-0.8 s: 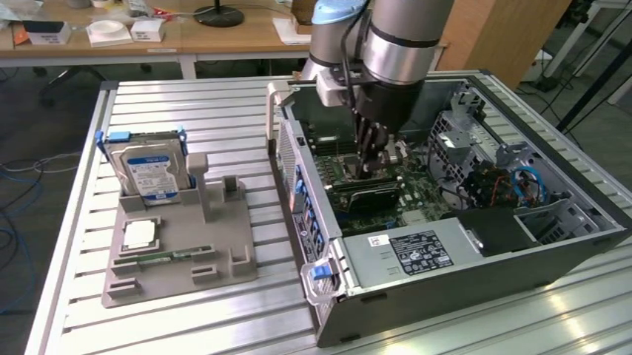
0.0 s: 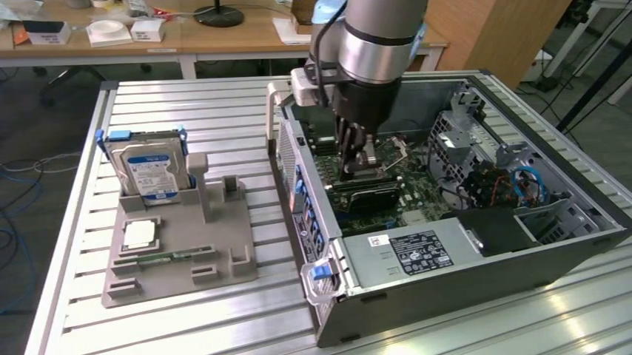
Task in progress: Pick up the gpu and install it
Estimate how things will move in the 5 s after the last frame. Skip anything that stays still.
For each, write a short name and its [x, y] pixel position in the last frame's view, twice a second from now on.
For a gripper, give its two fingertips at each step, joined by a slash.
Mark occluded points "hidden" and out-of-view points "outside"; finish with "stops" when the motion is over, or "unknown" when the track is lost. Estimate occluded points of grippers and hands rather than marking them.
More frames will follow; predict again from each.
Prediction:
gripper: [339, 176]/[340, 176] [329, 177]/[329, 177] [319, 178]/[320, 178] [318, 182]/[318, 182] [318, 185]/[318, 186] [318, 182]/[318, 182] [325, 180]/[326, 180] [339, 177]/[339, 177] [353, 174]/[353, 174] [366, 172]/[366, 172] [379, 169]/[379, 170]

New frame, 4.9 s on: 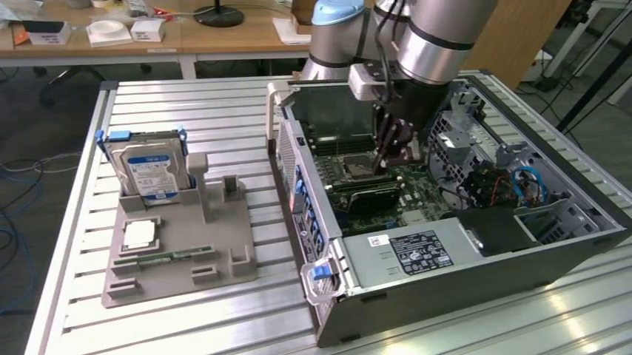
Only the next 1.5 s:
gripper: [376, 170]/[376, 170] [389, 168]/[389, 168] [400, 166]/[400, 166] [402, 161]/[402, 162]

